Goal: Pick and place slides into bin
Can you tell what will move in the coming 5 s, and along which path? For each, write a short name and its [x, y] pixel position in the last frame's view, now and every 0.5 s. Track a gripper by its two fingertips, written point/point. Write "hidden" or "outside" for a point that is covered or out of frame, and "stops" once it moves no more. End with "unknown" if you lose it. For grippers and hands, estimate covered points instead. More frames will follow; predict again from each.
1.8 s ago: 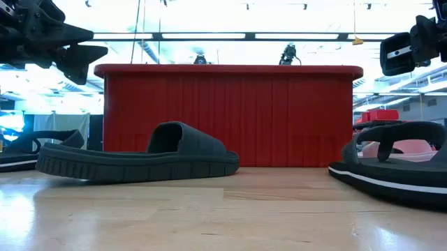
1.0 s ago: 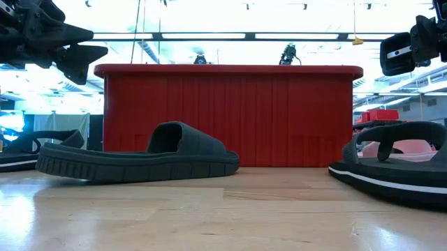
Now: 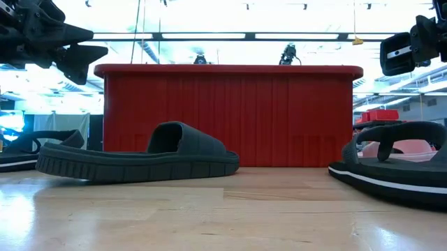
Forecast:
robot's left gripper: [109, 47]/[95, 32] [109, 47]/[95, 31] [109, 47]/[95, 32] [110, 24]/[98, 5] outside outside outside outside outside outside outside
robot's right gripper: outside/[421, 21] outside/[421, 21] outside/[421, 21] outside/[420, 21] [425, 9]/[404, 16] outside outside outside outside outside outside

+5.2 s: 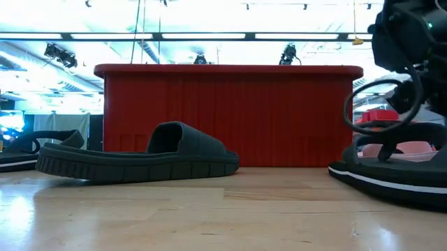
pink slide sandal: [405, 152] [411, 150] [417, 148] [395, 64] hidden [268, 70] hidden hidden hidden hidden hidden
black flip-flop with white stripe: [408, 169] [408, 169] [408, 169] [402, 173] [397, 177] stops
robot's right gripper: outside outside outside outside outside [275, 41]/[275, 41] [283, 109]/[283, 109] [299, 121]/[299, 121] [300, 128]/[302, 125] [296, 69]/[300, 72] outside

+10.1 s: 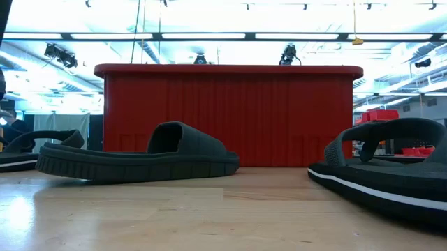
pink slide sandal: hidden [218, 0] [221, 5] [218, 0] [226, 0] [230, 0] [226, 0] [229, 1] [231, 3] [233, 4] hidden
robot's right gripper: outside [263, 15]/[272, 15] [234, 26]/[242, 29] outside outside outside/[240, 3] outside/[240, 0] outside outside [248, 11]/[250, 13] [267, 60]/[268, 62]

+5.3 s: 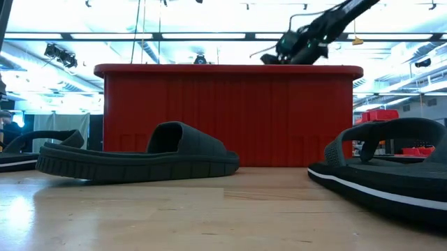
black slide sandal: [140, 158] [140, 158] [140, 158] [140, 158] [140, 158] [140, 158] [140, 158] [140, 158] [139, 158] [138, 157] [140, 142]
robot's left gripper: outside outside outside outside outside outside outside [156, 109]/[164, 101] [194, 121]/[214, 97] [173, 137]/[196, 115] [198, 154]/[215, 140]
robot's right gripper: [261, 98]/[263, 101] [258, 128]/[260, 130] [261, 128]/[267, 132] [258, 92]/[265, 99] outside outside/[328, 17] [366, 45]/[373, 65] [390, 8]/[394, 37] outside/[377, 24] outside/[374, 25] outside/[373, 26]

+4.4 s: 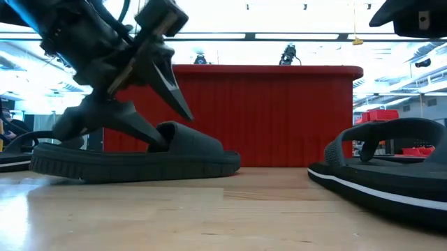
black slide sandal: [138, 158] [138, 157] [149, 81] [180, 60] [210, 40] hidden hidden hidden hidden hidden hidden
robot's left gripper: [172, 138]/[196, 114] [192, 152]/[211, 137] [242, 43]/[243, 40] outside [228, 27]/[229, 26] [235, 96]/[235, 96] [229, 130]/[230, 128] [225, 132]/[228, 127] [230, 135]/[235, 126] [235, 132]/[239, 123] [239, 131]/[243, 123]
robot's right gripper: outside/[375, 24] outside/[373, 26] outside/[375, 28] outside/[374, 27] outside outside outside outside outside outside outside

